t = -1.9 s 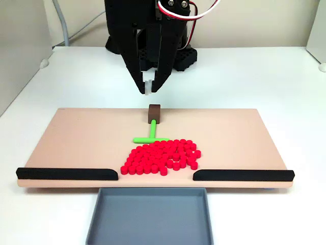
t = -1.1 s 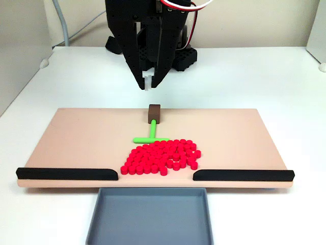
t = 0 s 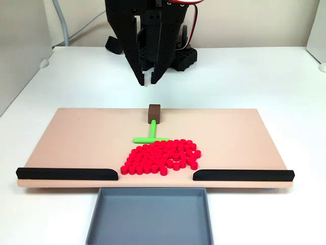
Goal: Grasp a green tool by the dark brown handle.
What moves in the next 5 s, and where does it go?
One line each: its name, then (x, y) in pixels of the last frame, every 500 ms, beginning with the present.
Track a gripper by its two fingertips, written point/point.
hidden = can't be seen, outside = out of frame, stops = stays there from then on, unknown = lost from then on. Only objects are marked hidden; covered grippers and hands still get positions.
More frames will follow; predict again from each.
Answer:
black robot gripper: (144, 86)/(152, 84) (146, 82)/(154, 81) (147, 82)/(155, 81) (146, 91)/(154, 90) (147, 95)/(157, 95) (148, 95)/(166, 95) (149, 95)/(176, 95) (143, 95)/(181, 94) (140, 101)/(177, 100) (140, 107)/(173, 106) (140, 110)/(172, 109)

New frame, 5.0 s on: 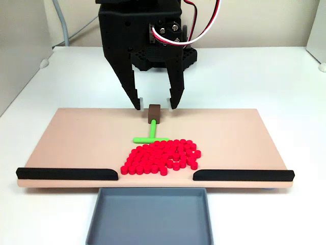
green T-shaped tool with brown handle: (153, 125) (153, 125) (153, 125) (154, 125) (153, 125) (151, 124) (150, 123) (149, 112) (148, 98) (151, 92) (152, 93)
black robot gripper: (140, 110)/(172, 109) (140, 112)/(172, 111) (141, 112)/(169, 112) (141, 113)/(165, 112) (141, 113)/(162, 112) (140, 112)/(161, 111) (140, 111)/(159, 110) (139, 100)/(158, 100) (139, 87)/(158, 87) (141, 82)/(160, 82) (141, 83)/(161, 83)

